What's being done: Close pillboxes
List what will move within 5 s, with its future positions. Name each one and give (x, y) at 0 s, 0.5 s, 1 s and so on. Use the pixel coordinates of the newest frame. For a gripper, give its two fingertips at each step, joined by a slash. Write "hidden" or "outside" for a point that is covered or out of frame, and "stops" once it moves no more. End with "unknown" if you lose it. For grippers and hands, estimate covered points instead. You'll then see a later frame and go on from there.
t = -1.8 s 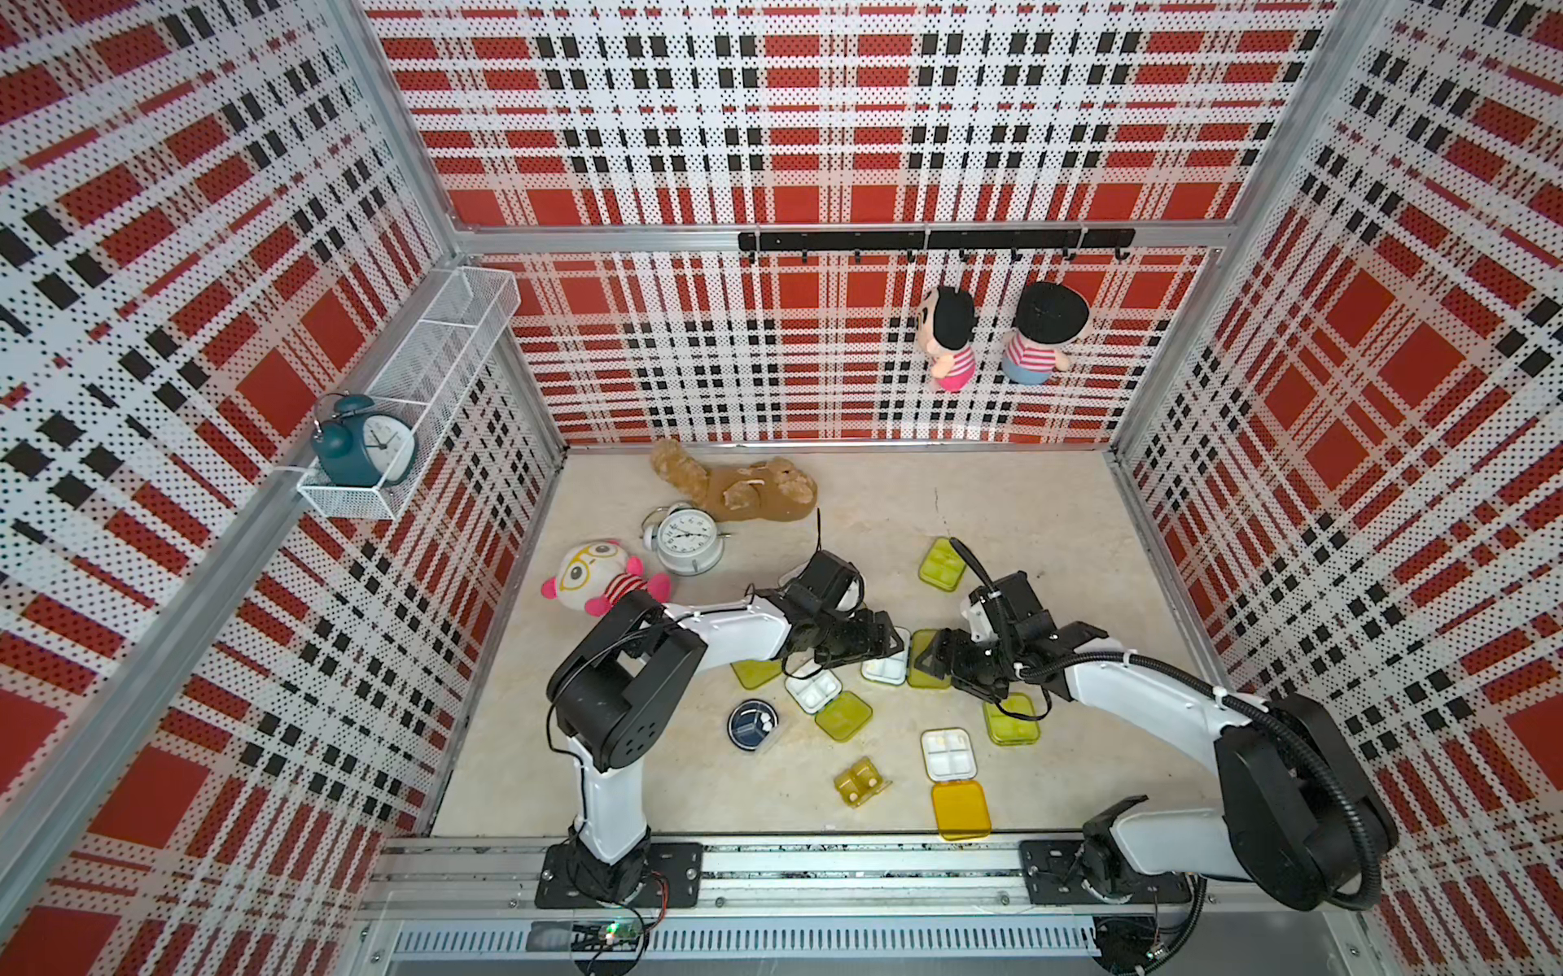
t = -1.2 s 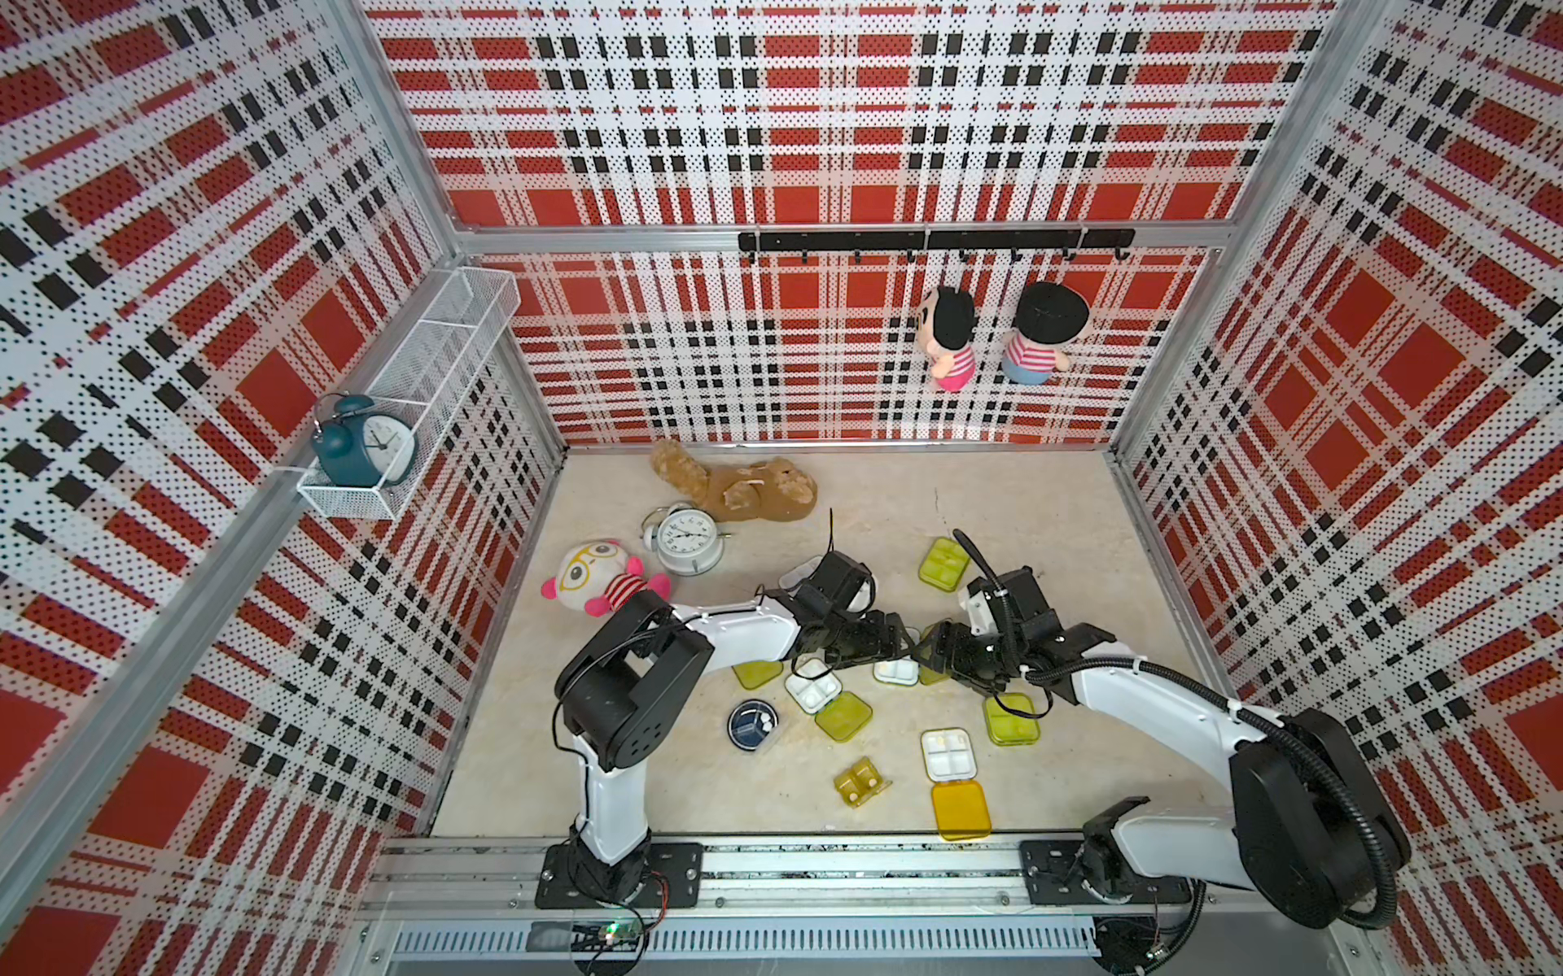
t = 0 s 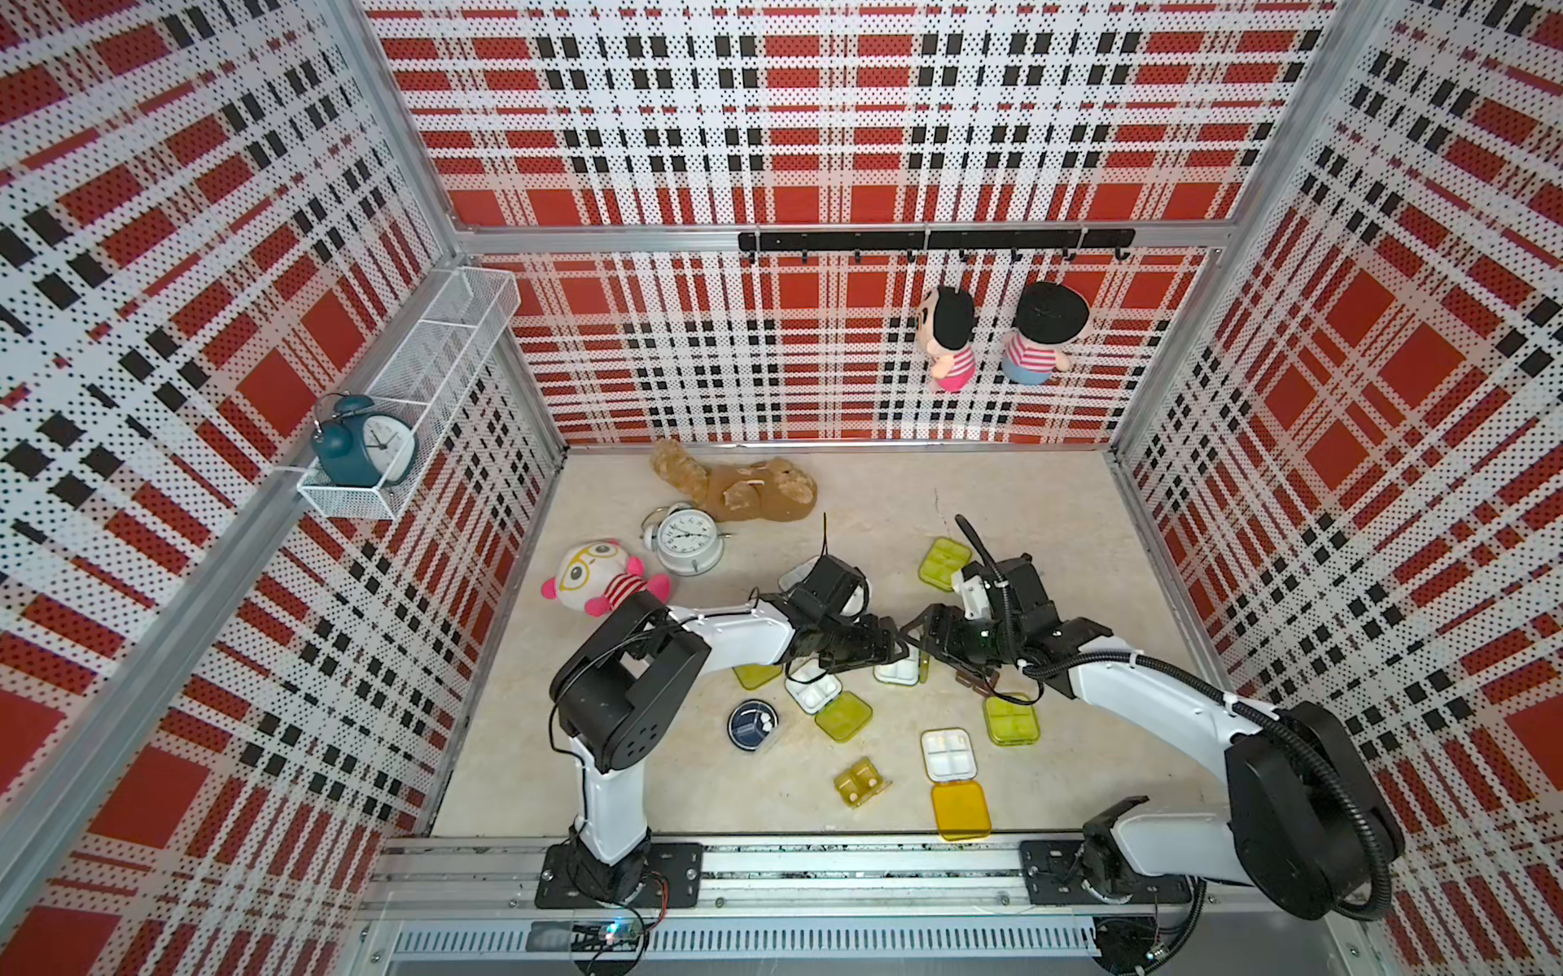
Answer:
robot's left gripper: (869, 660)/(907, 653) (868, 661)/(907, 654) (867, 661)/(905, 653) (863, 658)/(901, 650) (839, 643)/(876, 632) (828, 641)/(866, 630) (787, 623)/(824, 608) (786, 624)/(822, 610) (785, 631)/(821, 616) stops
robot's right gripper: (900, 634)/(931, 651) (899, 633)/(930, 651) (893, 629)/(924, 647) (893, 629)/(924, 647) (894, 628)/(923, 646) (890, 626)/(912, 642) (891, 641)/(895, 645) stops

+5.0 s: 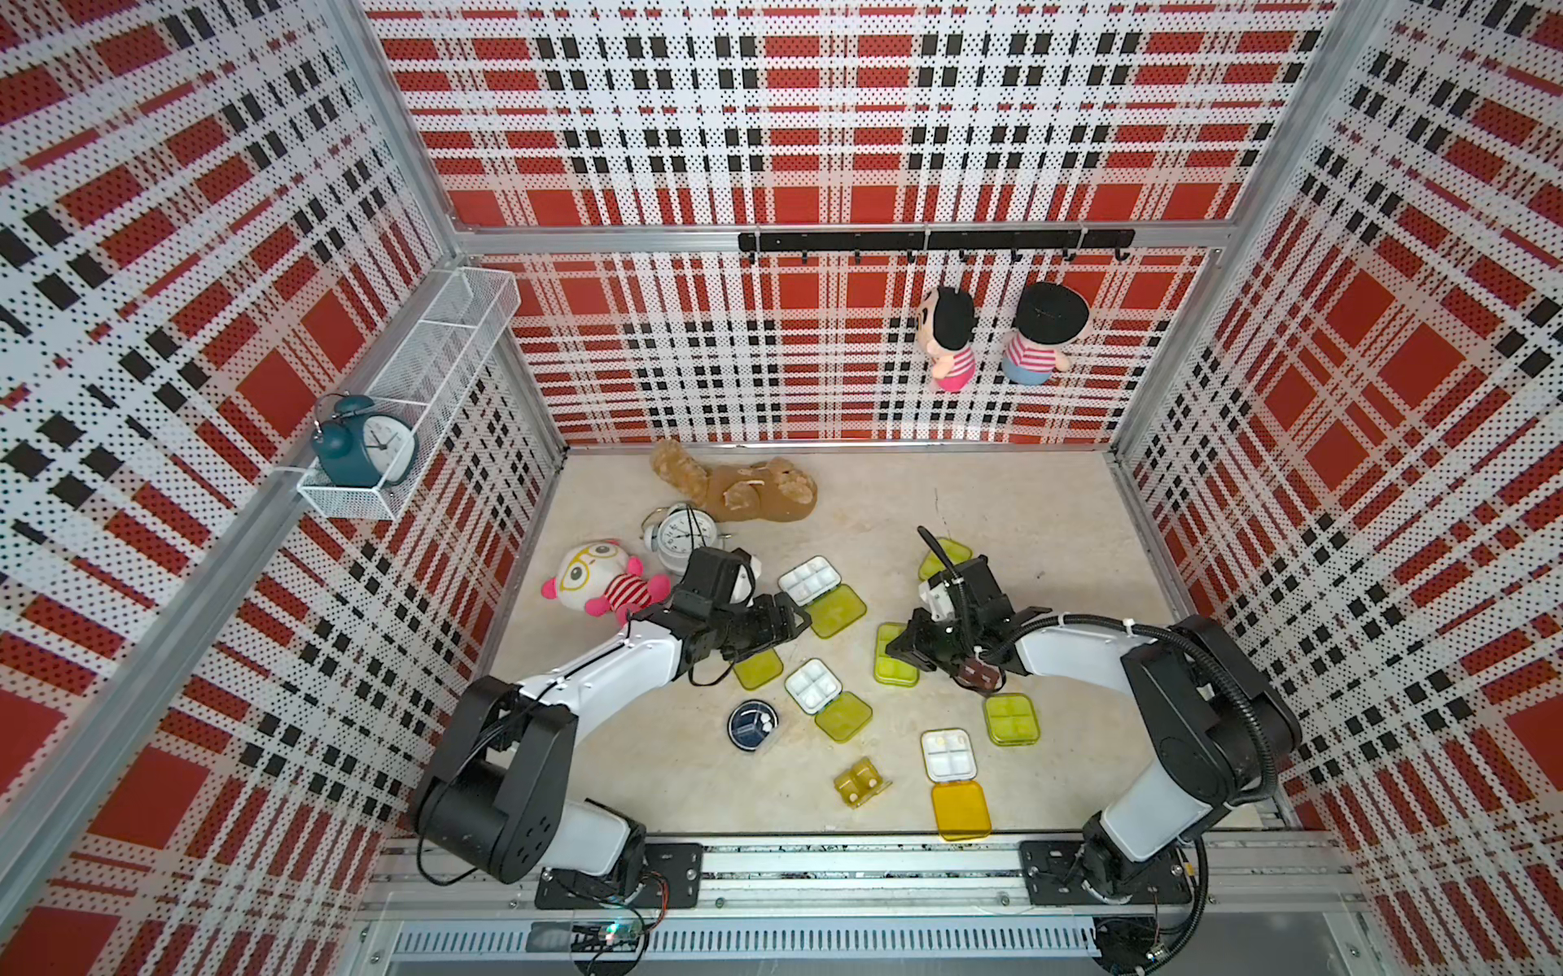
yellow-lidded square pillbox: (955, 783) (955, 783) (955, 783) (955, 783) (955, 783) (955, 783) (955, 783) (953, 779) (944, 756) stops
robot's left gripper: (773, 636)/(809, 620) (773, 635)/(808, 619) (786, 637)/(821, 622) (822, 629)/(859, 618) (855, 651)/(895, 645) (887, 691)/(927, 695) (889, 700)/(930, 706) (878, 701)/(919, 705) (868, 685)/(908, 687) (902, 665)/(942, 670) (903, 685)/(944, 691)
robot's right gripper: (888, 651)/(889, 652) (886, 646)/(889, 648) (883, 634)/(888, 637) (887, 629)/(894, 632) (912, 639)/(926, 645) (946, 711)/(964, 721) (947, 787)/(967, 802) (937, 774)/(959, 791) (922, 735)/(947, 750) (932, 719)/(956, 733) (953, 775)/(988, 799)

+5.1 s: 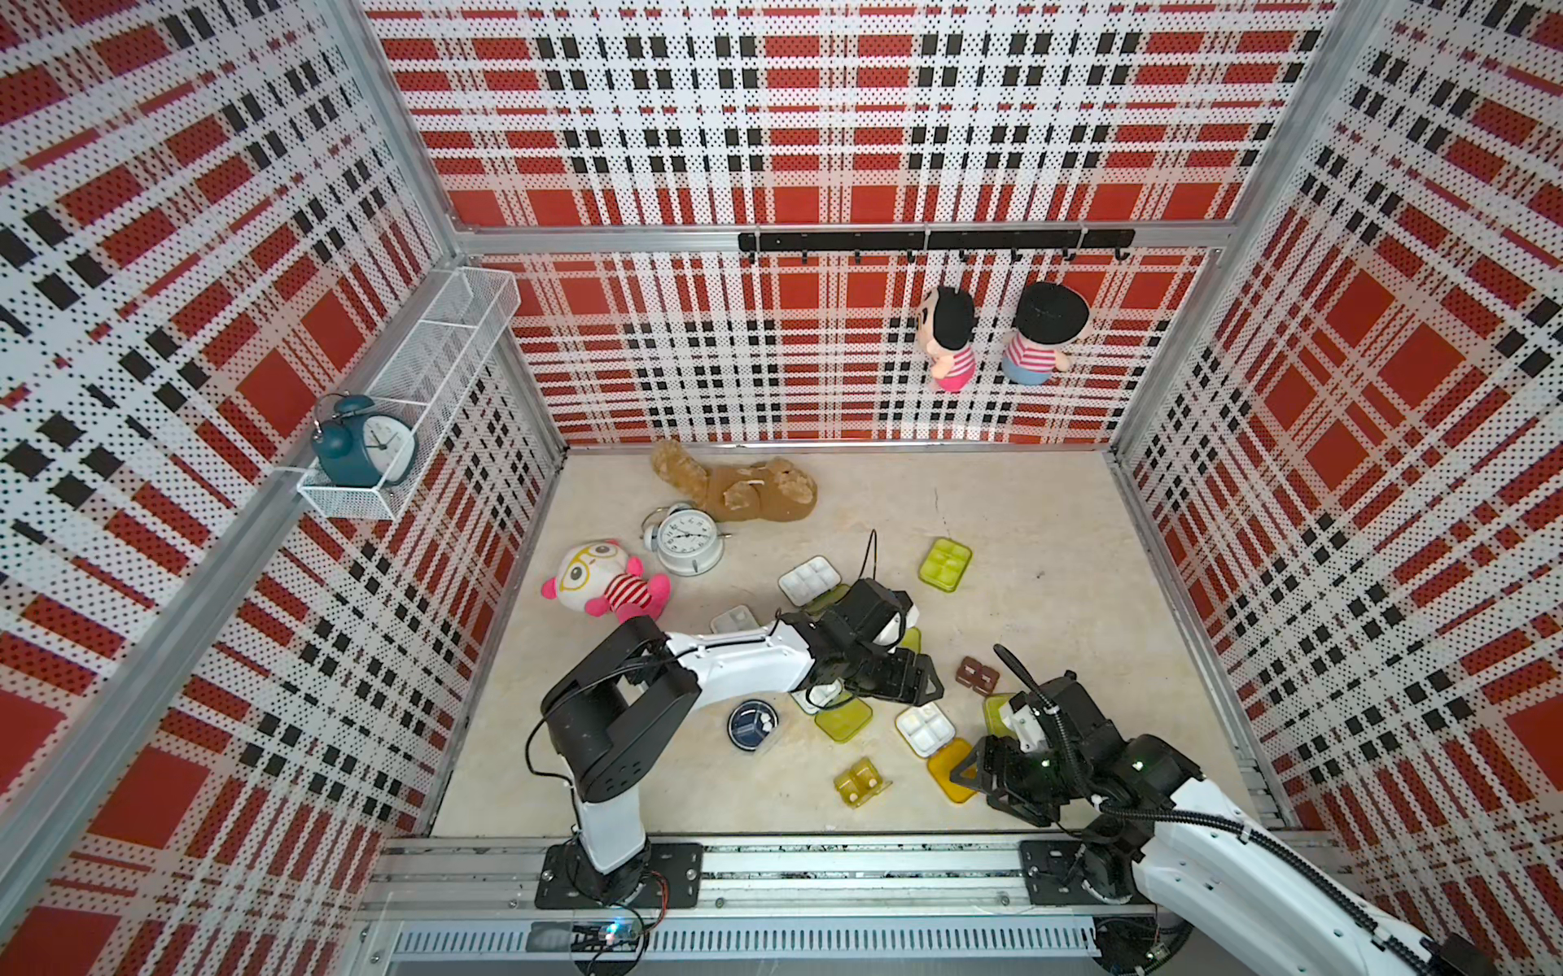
yellow-lidded square pillbox: (943, 752) (940, 749) (938, 742) (940, 737) (940, 734) (933, 725) stops
robot's left gripper: (901, 688)/(942, 693) (900, 695)/(940, 700) (905, 702)/(945, 708) (906, 704)/(947, 710) (908, 704)/(948, 710) (906, 699)/(947, 704) (888, 682)/(928, 683) (886, 680)/(926, 681) (882, 674)/(922, 676) (837, 639)/(877, 635) (813, 636)/(852, 628)
robot's right gripper: (953, 777)/(989, 802) (946, 766)/(981, 793) (950, 749)/(985, 775) (951, 733)/(986, 759) (949, 725)/(984, 749) (935, 700)/(970, 722) (927, 694)/(962, 715) (925, 690)/(960, 712) (928, 691)/(954, 709) (934, 707)/(936, 708) (927, 708)/(929, 709)

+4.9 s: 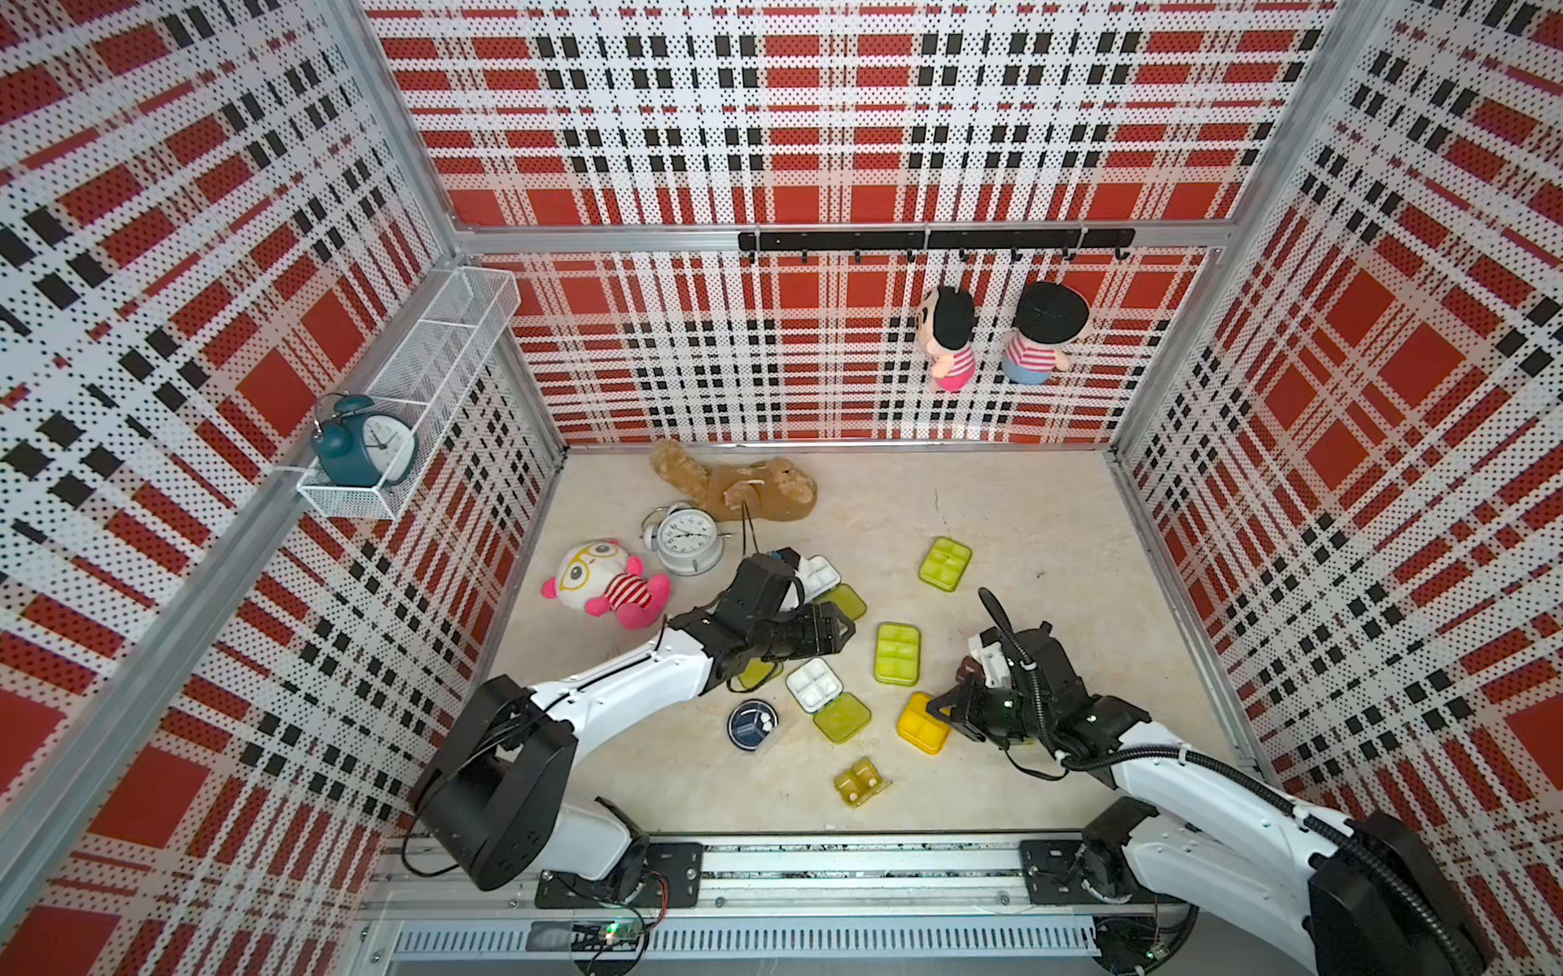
robot's left gripper: (814, 636)/(853, 629) (811, 635)/(850, 627) (811, 635)/(850, 627) (809, 635)/(848, 626) (804, 636)/(843, 626) (798, 637)/(837, 626) (791, 631)/(829, 618) (788, 630)/(825, 616) (787, 633)/(824, 620) (769, 591)/(802, 573) (781, 538)/(813, 522)
robot's right gripper: (929, 708)/(930, 709) (929, 718)/(931, 719) (932, 727)/(934, 728) (929, 727)/(931, 728) (926, 725)/(927, 726) (916, 717)/(917, 718) (918, 701)/(919, 702) (904, 728)/(908, 730) (884, 721)/(888, 723) (866, 680)/(870, 681) (845, 628)/(849, 631)

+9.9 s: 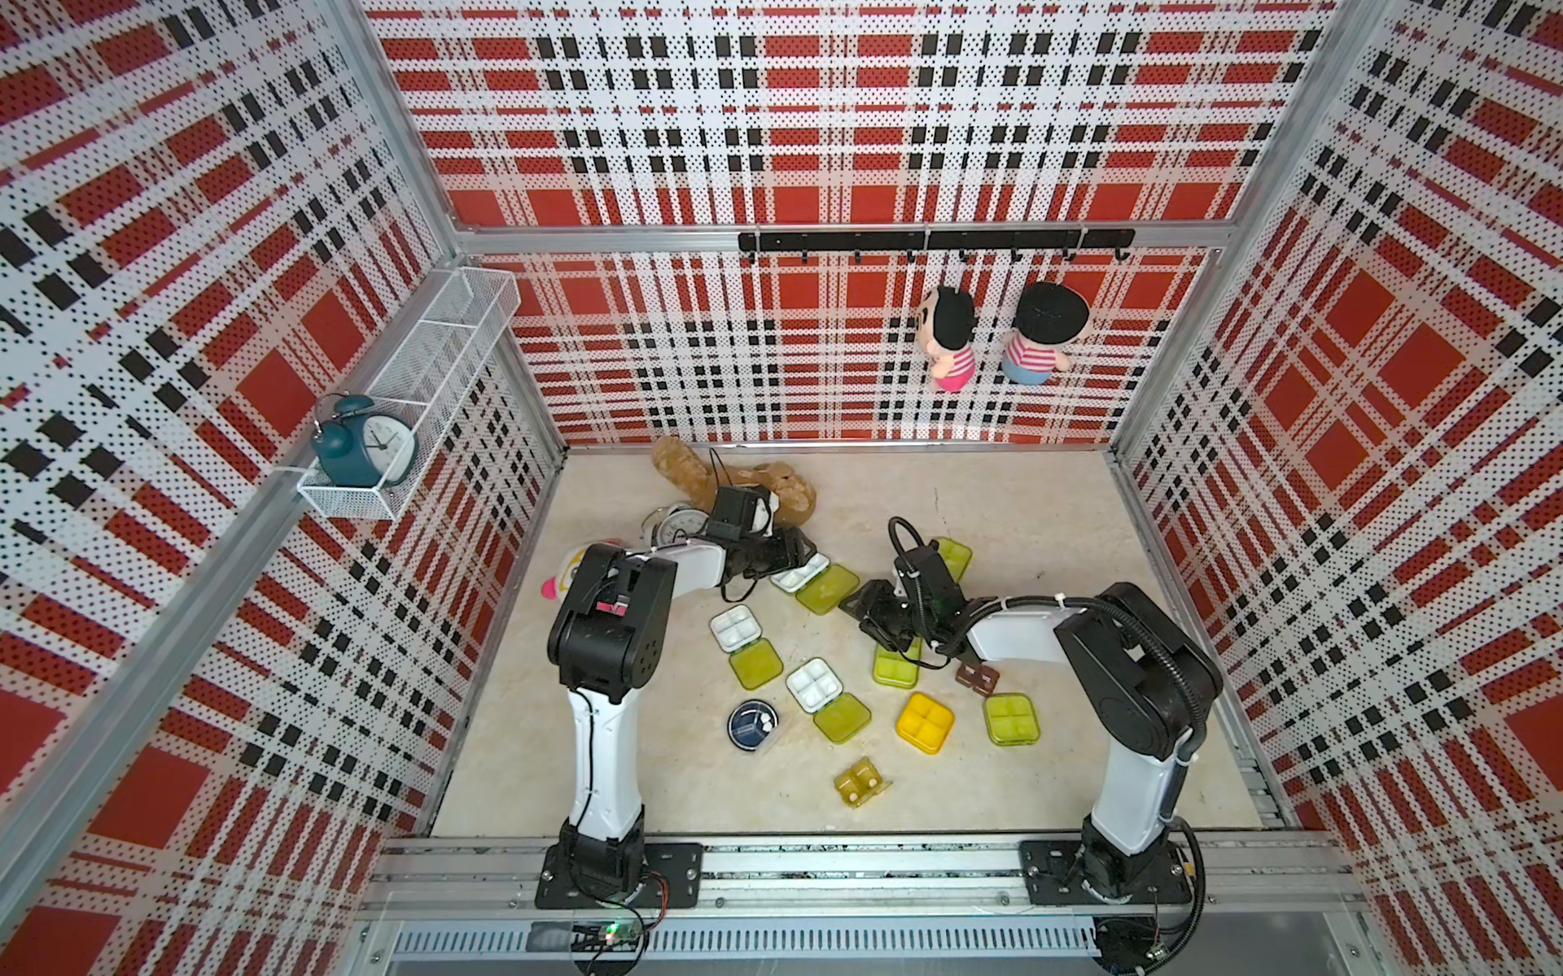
robot's left gripper: (790, 561)/(818, 551) (795, 564)/(821, 557) (805, 568)/(831, 562) (805, 569)/(831, 564) (818, 577)/(843, 572) (780, 575)/(806, 564) (772, 558)/(802, 545) (775, 568)/(801, 551) (759, 579)/(786, 562) (740, 586)/(766, 567) (735, 600)/(761, 580)
robot's right gripper: (839, 604)/(858, 625) (839, 600)/(859, 622) (836, 598)/(860, 620) (835, 581)/(859, 604) (827, 565)/(850, 588) (818, 546)/(840, 569) (863, 504)/(882, 530) (840, 574)/(871, 594) (847, 578)/(882, 594) (847, 573)/(885, 583) (840, 587)/(879, 593)

